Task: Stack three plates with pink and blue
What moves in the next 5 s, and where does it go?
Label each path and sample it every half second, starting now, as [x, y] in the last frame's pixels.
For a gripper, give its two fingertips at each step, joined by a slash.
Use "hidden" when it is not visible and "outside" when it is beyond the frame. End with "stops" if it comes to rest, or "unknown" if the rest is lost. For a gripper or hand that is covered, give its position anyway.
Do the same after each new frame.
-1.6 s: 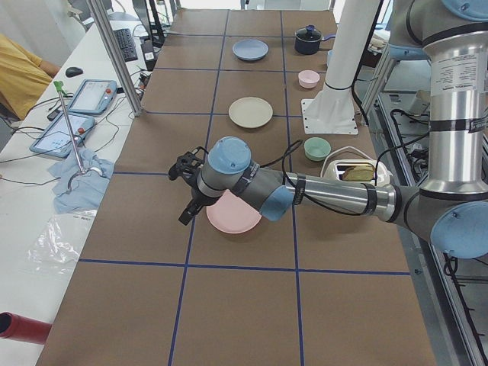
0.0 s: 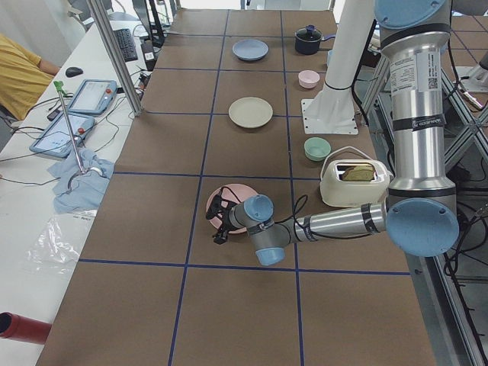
pink plate: [233, 208] [236, 202] [239, 197] [242, 169] [244, 132] [248, 112] stops
robot's left gripper: [214, 236]/[223, 216] [220, 236]/[226, 221] [226, 223]/[227, 221] [227, 194]/[227, 193] [226, 144]/[227, 143] [239, 122]/[239, 121] [244, 122]/[244, 121] [234, 128]/[240, 116] [204, 157]/[219, 146] [185, 196]/[206, 186] [185, 204]/[208, 194]
robot's right gripper: [248, 5]/outside [248, 5]/outside [248, 5]/outside [248, 5]/outside [248, 5]/outside [248, 5]/outside [248, 5]/outside [247, 6]/outside [248, 13]/[245, 7] [251, 29]/[250, 22] [251, 38]/[251, 32]

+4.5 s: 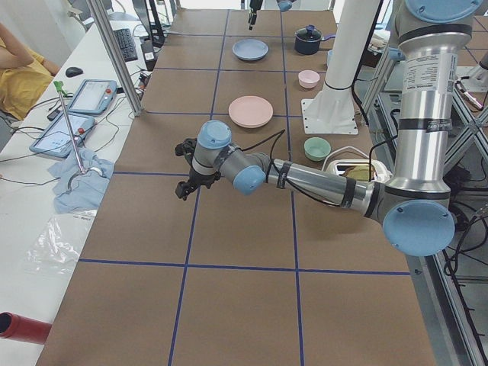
blue plate: [250, 50] [250, 50] [249, 51] [246, 53] [244, 56] [240, 63] [237, 71] [236, 79] [244, 95] [248, 105] [251, 110]
robot's left gripper: [185, 197]/[207, 187] [185, 205]/[208, 194] [185, 205]/[208, 194] [185, 205]/[208, 194] [186, 217]/[208, 204] [193, 270]/[210, 247] [207, 282]/[220, 256] stops
robot's right gripper: [251, 30]/[250, 23] [251, 38]/[251, 32] [251, 42]/[251, 39] [250, 43]/[250, 41] [240, 46]/[240, 46] [232, 49]/[232, 49] [231, 51]/[231, 51] [238, 69]/[238, 69] [246, 82]/[246, 82] [247, 89]/[248, 88] [244, 87]/[246, 80]

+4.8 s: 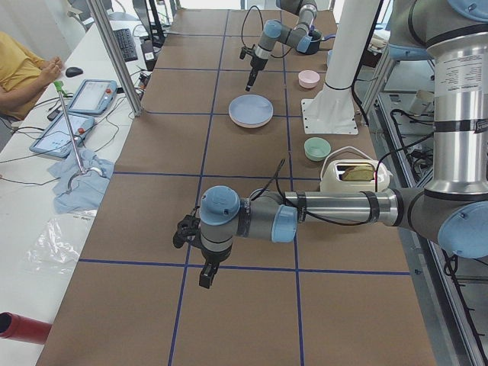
robot's left gripper: [208, 282]/[221, 255] [210, 285]/[222, 258] [216, 284]/[225, 256] [218, 267]/[227, 240] [225, 266]/[233, 240] [227, 271]/[235, 244] stops
robot's right gripper: [246, 90]/[248, 85] [234, 74]/[236, 66] [228, 48]/[228, 40] [238, 20]/[234, 13] [255, 9]/[252, 3] [259, 7]/[256, 1] stops

